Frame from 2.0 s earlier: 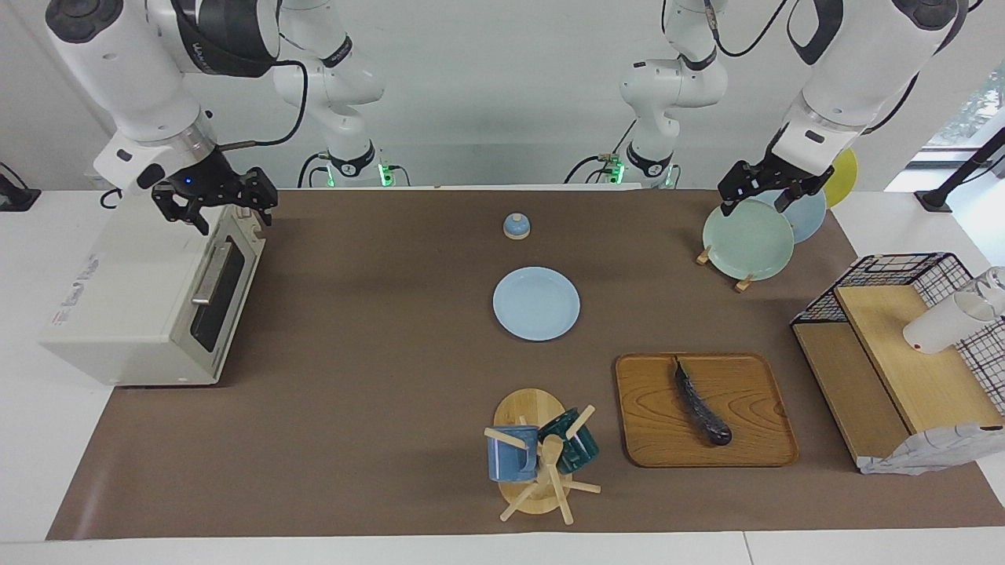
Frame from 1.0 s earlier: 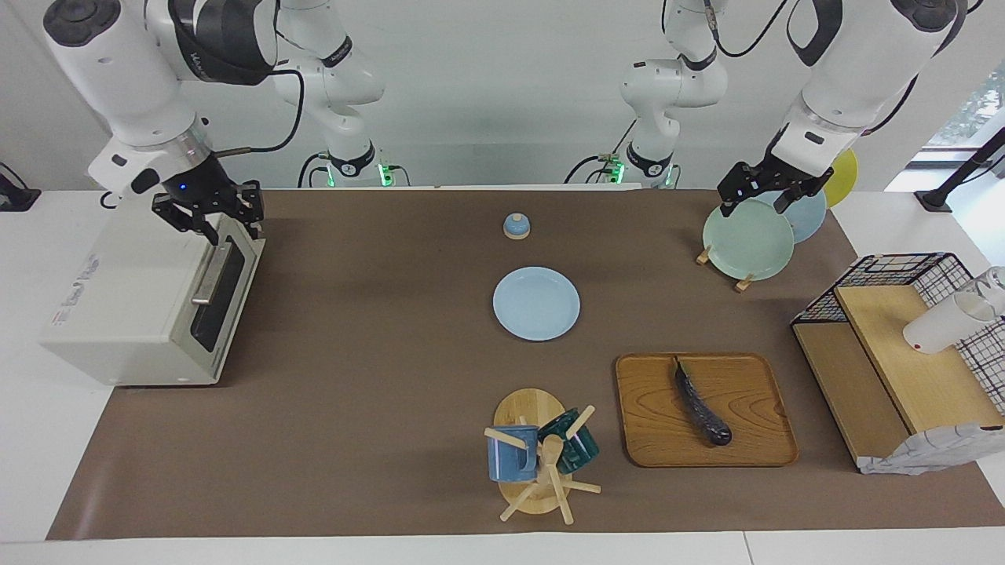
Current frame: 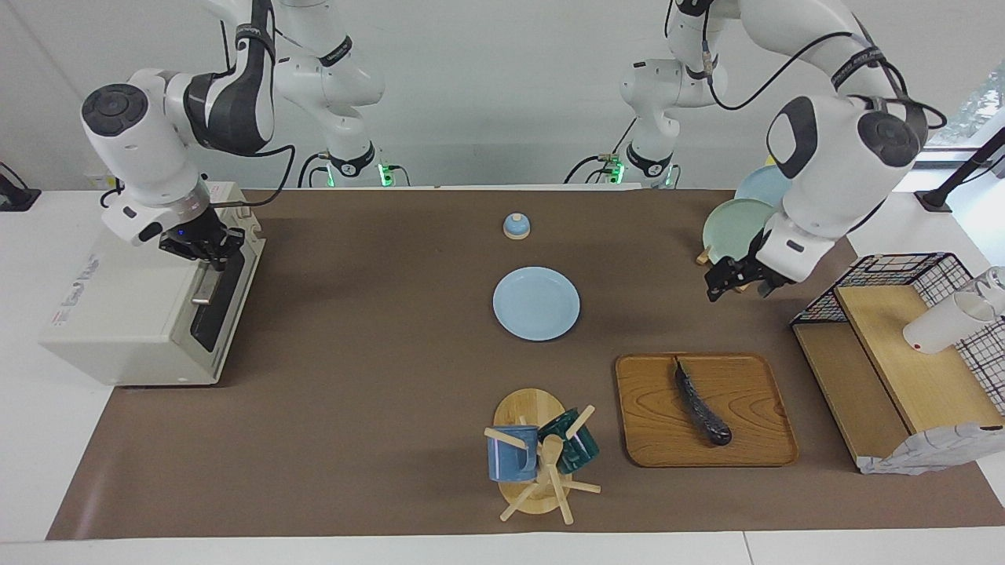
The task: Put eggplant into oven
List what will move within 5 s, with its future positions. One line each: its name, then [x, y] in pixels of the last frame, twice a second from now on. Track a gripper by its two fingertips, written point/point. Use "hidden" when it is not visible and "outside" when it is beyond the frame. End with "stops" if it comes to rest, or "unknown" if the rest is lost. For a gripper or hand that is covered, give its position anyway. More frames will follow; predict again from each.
dark purple eggplant: [702, 406] [702, 406] [702, 406] [702, 406] [708, 382] [617, 319] [562, 302] [546, 303] stops
oven door with glass window: [221, 295] [227, 298] [232, 298] [232, 298] [232, 298] [232, 298] [235, 299] [237, 300] [248, 304] [273, 317] [273, 317]
robot's left gripper: [715, 298]/[761, 294] [694, 380]/[736, 375] [682, 406]/[723, 401] [680, 406]/[703, 404] [692, 376]/[704, 374] [603, 305]/[615, 303] [538, 299]/[549, 299] [532, 302]/[549, 300] [587, 310]/[630, 305] [689, 301]/[734, 296] [720, 248]/[767, 246]
robot's right gripper: [219, 267]/[219, 267] [239, 271]/[239, 271] [299, 300]/[300, 300] [299, 295]/[300, 295] [273, 280]/[273, 280] [258, 278]/[258, 278] [262, 277]/[263, 277] [269, 281]/[270, 281] [289, 290]/[289, 290] [316, 308]/[316, 308] [353, 307]/[354, 307]

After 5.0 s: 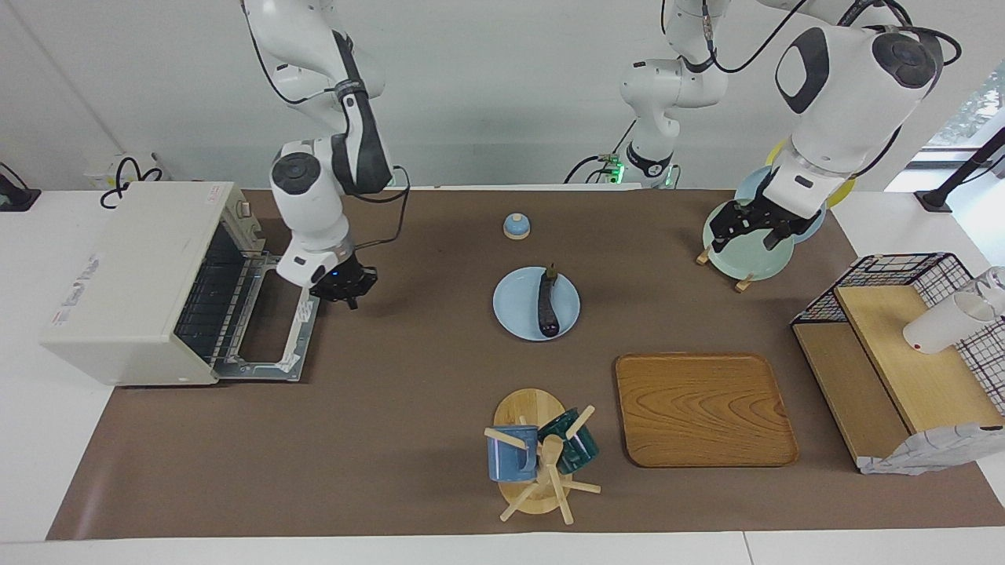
dark purple eggplant: [546, 304] [546, 304] [546, 304] [546, 304] [514, 305] [452, 307] [311, 301] [229, 302] stops
light blue plate: [535, 303] [535, 303] [535, 303] [535, 303] [504, 303] [442, 303] [305, 296] [226, 298] stops
robot's left gripper: [719, 247]/[767, 244] [714, 229]/[761, 226] [716, 222]/[765, 220] stops
robot's right gripper: [359, 306]/[360, 306] [501, 272]/[505, 271] [578, 293]/[590, 290] [572, 297]/[588, 292] [568, 295]/[570, 294] [506, 289]/[507, 288] [343, 280]/[344, 280] [268, 286]/[269, 286] [264, 286]/[278, 284] [319, 298]/[324, 297] [332, 311]/[333, 311]

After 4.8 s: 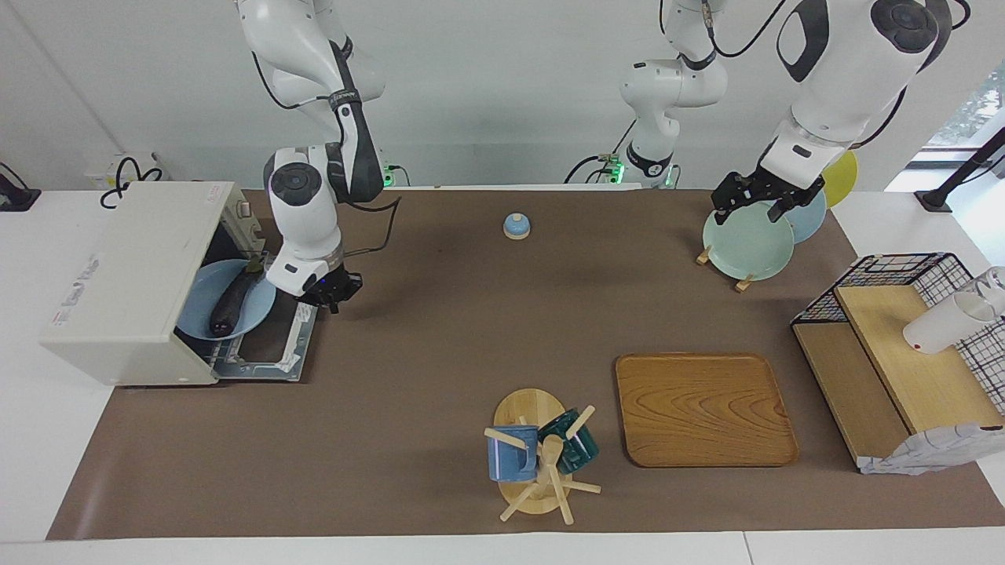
light blue plate: [225, 300] [225, 300] [225, 300] [214, 299] [201, 301] stops
oven door with glass window: [273, 317] [273, 317] [272, 317] [255, 309] [231, 299] [221, 295] stops
robot's right gripper: [333, 312]/[334, 312] [330, 312]/[330, 312] [321, 314]/[322, 314] [301, 304]/[301, 304] [236, 277]/[237, 277] [218, 240]/[219, 240] [256, 223]/[263, 221] [238, 225]/[288, 217] [228, 223]/[284, 216] stops

